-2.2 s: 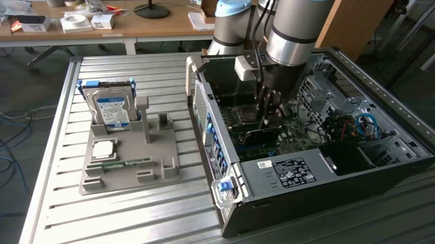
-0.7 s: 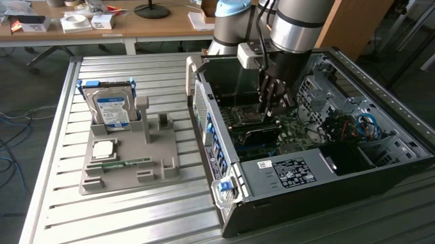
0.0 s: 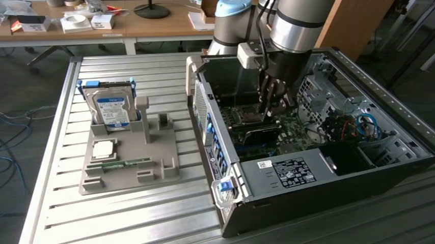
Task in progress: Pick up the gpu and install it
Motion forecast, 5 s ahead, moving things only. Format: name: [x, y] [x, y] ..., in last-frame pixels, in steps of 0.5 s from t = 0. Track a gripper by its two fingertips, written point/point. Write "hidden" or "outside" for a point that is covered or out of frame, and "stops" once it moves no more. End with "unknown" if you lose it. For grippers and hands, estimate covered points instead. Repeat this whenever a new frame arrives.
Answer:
gripper: [263, 112]/[268, 120] [263, 112]/[268, 120] [263, 112]/[267, 120] [265, 115]/[266, 117] [265, 116]/[265, 116] [264, 116]/[264, 117] [262, 117]/[262, 117] [262, 118]/[262, 119] [261, 121]/[261, 121] stops

